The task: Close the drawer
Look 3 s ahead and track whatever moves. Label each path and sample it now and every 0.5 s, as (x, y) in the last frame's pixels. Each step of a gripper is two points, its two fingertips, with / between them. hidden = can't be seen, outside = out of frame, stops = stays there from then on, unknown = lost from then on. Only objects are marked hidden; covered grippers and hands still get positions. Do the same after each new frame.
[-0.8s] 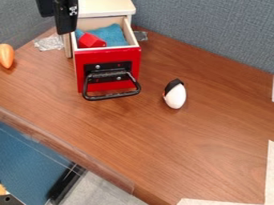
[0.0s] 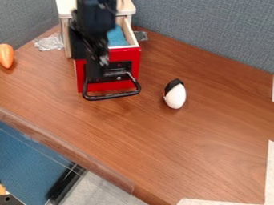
red drawer: (105, 56) (105, 55) (104, 54) (104, 53) (101, 46) (97, 37) (95, 31)
black robot gripper: (79, 59)/(95, 77) (90, 74)/(103, 93) (100, 89)/(112, 109) (110, 104)/(121, 125) (110, 94)/(121, 115) (108, 79)/(119, 98) (107, 70)/(118, 88)

